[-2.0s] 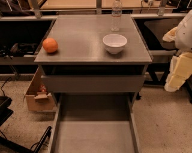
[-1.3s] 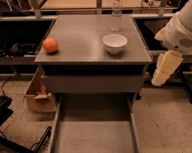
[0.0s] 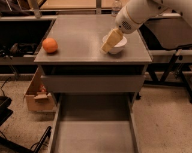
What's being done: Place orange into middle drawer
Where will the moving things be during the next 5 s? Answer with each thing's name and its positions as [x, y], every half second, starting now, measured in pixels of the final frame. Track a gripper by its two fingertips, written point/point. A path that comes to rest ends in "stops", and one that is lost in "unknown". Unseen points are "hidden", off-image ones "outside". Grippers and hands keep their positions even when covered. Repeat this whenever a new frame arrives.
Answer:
robot gripper with yellow fingers: [103, 51]/[116, 22] [95, 50]/[109, 22] [83, 47]/[97, 22] [69, 48]/[81, 23] [61, 50]/[72, 28] [55, 51]/[66, 30] [49, 51]/[60, 32] [45, 52]/[54, 34] [43, 52]/[51, 38] [43, 52]/[48, 41] [42, 52]/[48, 41]

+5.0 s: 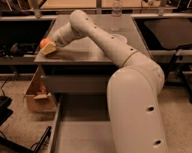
orange: [47, 45] [49, 43] [53, 46] [57, 54] [64, 70] [70, 93] [79, 110] [79, 111] [80, 113] [80, 115] [82, 118]
robot gripper with yellow fingers: [42, 52]/[48, 41] [44, 50]/[49, 38] [47, 55]/[53, 42] [49, 63]/[57, 49] [54, 78]/[62, 64] [61, 101]/[68, 88] [70, 117]/[77, 105] [71, 117]/[78, 107] [72, 118]/[78, 108] [74, 120]/[79, 110] [77, 124]/[81, 114]

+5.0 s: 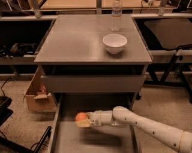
orange: [82, 118] [83, 122] [82, 126] [82, 126] [82, 126] [84, 141] [85, 148] [84, 148] stops
robot gripper with yellow fingers: [77, 124]/[81, 114] [78, 128]/[82, 118] [77, 131]/[82, 122] [77, 131]/[82, 122] [77, 131]/[82, 122] [77, 133]/[84, 120] [76, 134]/[85, 120] [79, 137]/[87, 119] [82, 139]/[88, 118] [91, 143]/[94, 118] [104, 141]/[105, 113]

